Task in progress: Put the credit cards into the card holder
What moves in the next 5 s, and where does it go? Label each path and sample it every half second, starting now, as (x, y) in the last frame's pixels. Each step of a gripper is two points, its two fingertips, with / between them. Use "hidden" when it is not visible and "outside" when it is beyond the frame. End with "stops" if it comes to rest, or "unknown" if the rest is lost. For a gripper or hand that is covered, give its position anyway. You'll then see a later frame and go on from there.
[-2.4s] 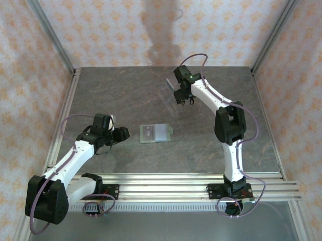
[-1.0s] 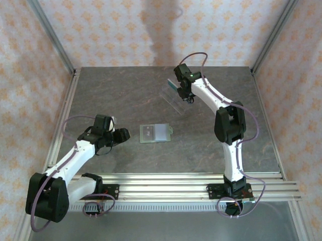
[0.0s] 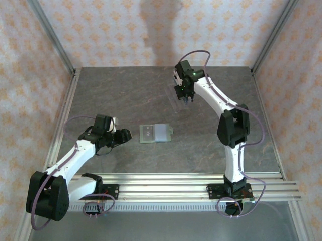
black credit card with lettering: hidden (178, 98) (167, 123) (161, 131) (159, 133) (156, 133) (154, 131) (153, 133) (153, 134) (152, 131) (151, 129)
robot's left gripper: (123, 140)/(130, 136) (126, 137)/(133, 134) (134, 138)/(141, 135) (140, 138)/(147, 135) (141, 137)/(146, 135) (140, 137)/(145, 135) (135, 135)/(141, 133) (134, 131)/(140, 130) (134, 132)/(139, 131) stops
robot's right gripper: (183, 94)/(183, 94) (180, 99)/(180, 99) (171, 124)/(171, 124) (164, 133)/(164, 133) (162, 135)/(162, 135) (160, 134)/(160, 134) (158, 133)/(158, 133) (158, 135)/(158, 135) (157, 134)/(157, 134) (154, 130)/(155, 130) (153, 130)/(155, 130)

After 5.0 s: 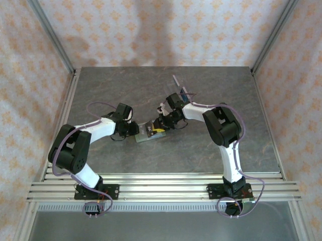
black credit card with lettering: (151, 129) (150, 129) (150, 130) (150, 130) (148, 130) (146, 131) stops
robot's right gripper: (153, 130)/(155, 130) (150, 131)/(152, 132) (153, 130)/(155, 130) (154, 130)/(154, 130) (151, 131)/(151, 131) (148, 132)/(148, 132) (145, 133)/(147, 133) stops

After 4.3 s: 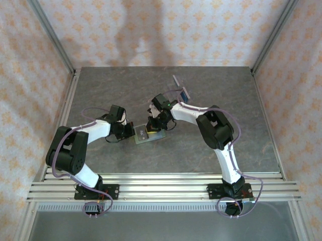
green card holder: (149, 133) (150, 133) (151, 132) (154, 131) (158, 131) (158, 131) (154, 136) (152, 141) (151, 145) stops
black credit card with lettering: (143, 133) (143, 133) (144, 132) (148, 131) (152, 132) (152, 133) (147, 137) (146, 142) (144, 145) stops
robot's left gripper: (134, 134)/(134, 134) (135, 134)/(135, 134) (134, 135)/(135, 135) (140, 126)/(141, 126) (147, 126)/(147, 125) (153, 127)/(153, 126) (149, 127)/(150, 127) (145, 132)/(147, 131) (147, 140)/(152, 140) (140, 143)/(149, 143) (139, 143)/(149, 143)
robot's right gripper: (148, 132)/(148, 132) (142, 134)/(143, 134) (155, 125)/(159, 126) (155, 130)/(166, 129) (160, 127)/(176, 123) (165, 128)/(177, 125) (164, 135)/(168, 135) (162, 143)/(171, 144) (163, 137)/(174, 137) (162, 142)/(172, 141) (163, 143)/(173, 141)

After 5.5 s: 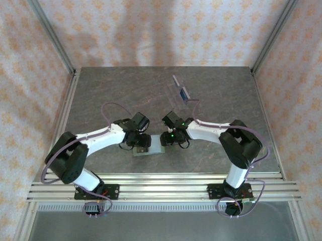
robot's left gripper: (137, 143)/(148, 143) (133, 144)/(145, 144) (133, 144)/(147, 145) (132, 143)/(143, 145) (133, 139)/(147, 140) (131, 128)/(145, 129) (130, 129)/(145, 129) (130, 131)/(144, 131) (130, 132)/(144, 132) (126, 137)/(143, 134) (125, 139)/(141, 136)
robot's right gripper: (164, 143)/(173, 141) (161, 143)/(172, 141) (160, 144)/(172, 141) (160, 144)/(172, 141) (159, 144)/(172, 141) (163, 121)/(177, 119) (194, 92)/(203, 95) (189, 94)/(194, 96) (179, 98)/(185, 100) (187, 84)/(203, 85) (181, 98)/(194, 93)

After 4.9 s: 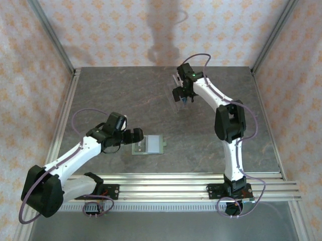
clear acrylic card stand: (178, 95) (178, 95) (179, 95) (179, 95) (180, 94) (181, 94) (181, 93) (182, 93) (183, 92) stops
blue credit card: (183, 96) (184, 96) hidden hidden hidden hidden hidden hidden hidden hidden (170, 110)
robot's left gripper: (125, 139)/(141, 136) (125, 140)/(141, 137) (125, 141)/(141, 137) (125, 142)/(141, 139) (125, 143)/(141, 140) (125, 143)/(141, 140) (124, 143)/(141, 141) (124, 144)/(140, 142) (126, 138)/(142, 136) (138, 128)/(150, 126) (154, 119)/(158, 116)
robot's right gripper: (179, 97)/(194, 92) (185, 97)/(195, 92) (188, 96)/(196, 91) (189, 95)/(195, 91) (190, 94)/(194, 90) (191, 93)/(194, 90) (191, 92)/(193, 91) (190, 93)/(190, 93) (188, 88)/(188, 88) (186, 99)/(186, 99) (173, 113)/(173, 113)

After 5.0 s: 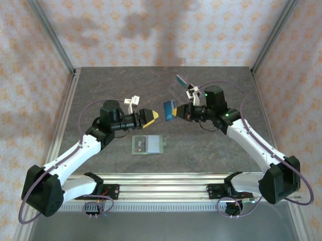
blue credit card: (170, 110) (163, 112) (160, 115) (158, 120) (146, 140) (142, 146) (144, 145) (147, 143) stops
robot's left gripper: (154, 119)/(158, 115) (157, 115)/(158, 112) (158, 113)/(158, 112) (157, 118)/(157, 118) (146, 138)/(146, 138) (142, 144)/(142, 144) (144, 143)/(144, 143) (146, 142)/(146, 142) (148, 140)/(148, 140) (149, 139)/(149, 139) (145, 140)/(150, 138)
robot's right gripper: (173, 113)/(173, 113) (166, 116)/(166, 116) (164, 117)/(164, 117) (163, 119)/(166, 121) (163, 134)/(169, 135) (161, 138)/(167, 139) (161, 140)/(166, 141) stops

